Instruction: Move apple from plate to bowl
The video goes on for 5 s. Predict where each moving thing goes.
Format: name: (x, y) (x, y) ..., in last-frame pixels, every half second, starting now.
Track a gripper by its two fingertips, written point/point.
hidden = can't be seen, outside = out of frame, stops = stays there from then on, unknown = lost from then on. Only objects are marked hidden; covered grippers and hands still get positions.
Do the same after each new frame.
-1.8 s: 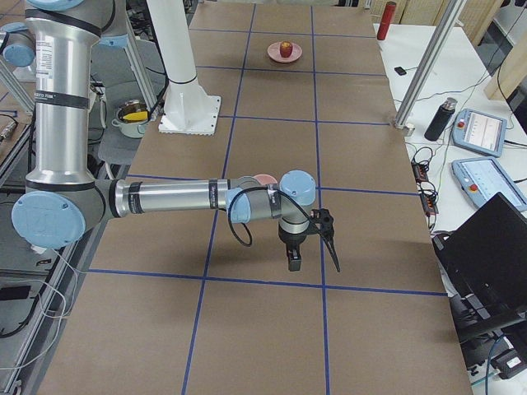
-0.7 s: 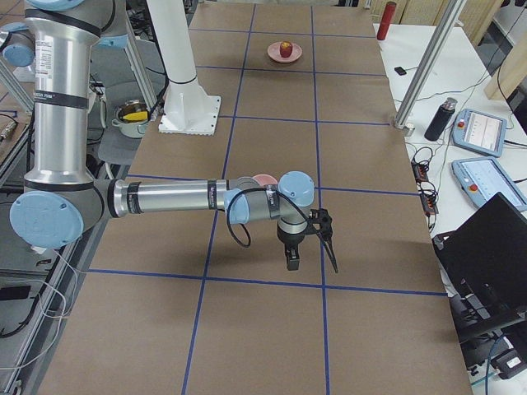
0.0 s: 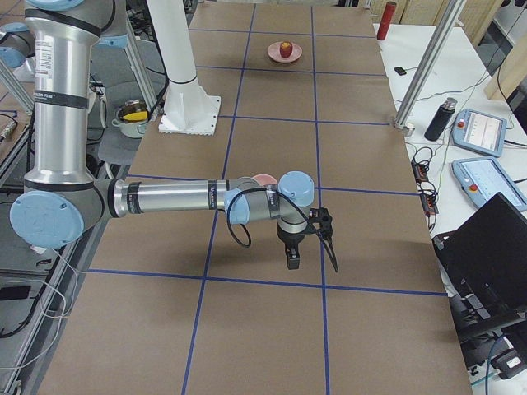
pink bowl: (263, 186) (263, 186) (263, 186) (264, 187) (264, 189) (264, 188) (266, 175) (300, 130) (306, 123) (312, 118) (317, 113)
robot's left gripper: outside/(287, 2) outside/(288, 2) outside/(288, 2) outside/(289, 3) outside/(290, 4) outside/(289, 4) outside/(289, 4) (291, 0)/(289, 6) (290, 6)/(289, 11) (289, 14)/(288, 19) (287, 27)/(286, 33)
robot's right gripper: (287, 239)/(291, 265) (286, 233)/(291, 259) (283, 211)/(288, 235) (272, 188)/(274, 210) (261, 188)/(264, 208) (260, 199)/(261, 203) (268, 186)/(268, 187) (298, 140)/(298, 141) (311, 125)/(311, 126) (312, 121)/(312, 122) (315, 115)/(313, 121)

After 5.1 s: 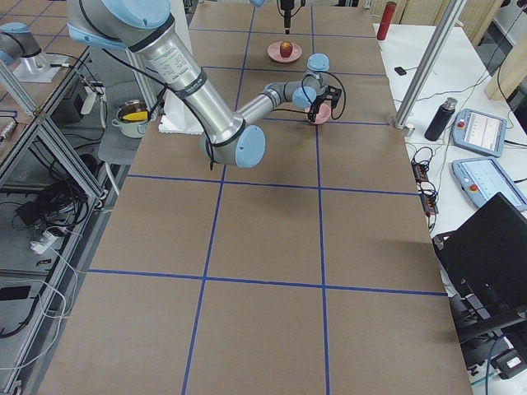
red-yellow apple: (286, 49) (286, 49) (285, 49) (283, 48) (282, 48) (280, 62) (290, 86) (304, 107) (310, 108) (315, 109) (318, 110)
robot's left gripper: (287, 29)/(286, 36) (287, 40)/(285, 47) (287, 45)/(285, 53) (286, 48)/(283, 56) (283, 48)/(280, 54) (278, 54)/(277, 59) (286, 86)/(287, 94) (303, 105)/(306, 115) (311, 104)/(315, 114) stops
robot's right gripper: (315, 115)/(312, 122) (309, 129)/(304, 145) (304, 144)/(299, 161) (302, 148)/(298, 165) (299, 147)/(295, 164) (291, 160)/(288, 179) (293, 199)/(294, 221) (292, 217)/(295, 240) (289, 219)/(292, 242) stops

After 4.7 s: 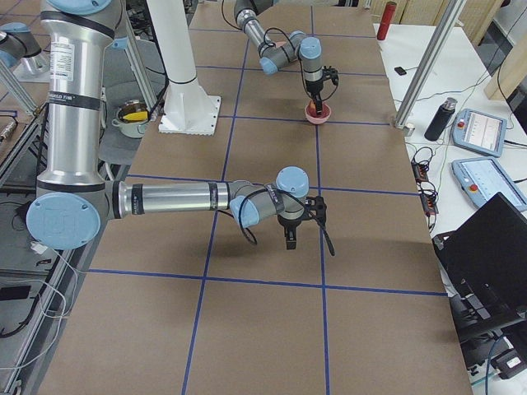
robot's left gripper: (314, 106)/(317, 116) (314, 107)/(317, 116) (313, 105)/(317, 117) (308, 96)/(311, 107) (286, 53)/(284, 62) (295, 22)/(289, 31) (295, 17)/(291, 23) (294, 17)/(292, 22) (297, 15)/(292, 21) (302, 8)/(296, 16) (296, 4)/(291, 11)
robot's right gripper: (287, 221)/(290, 245) (288, 221)/(290, 244) (288, 220)/(290, 244) (288, 220)/(290, 244) (288, 222)/(290, 247) (288, 227)/(289, 252) (288, 225)/(289, 250) (285, 229)/(288, 255) (293, 230)/(299, 257) stops

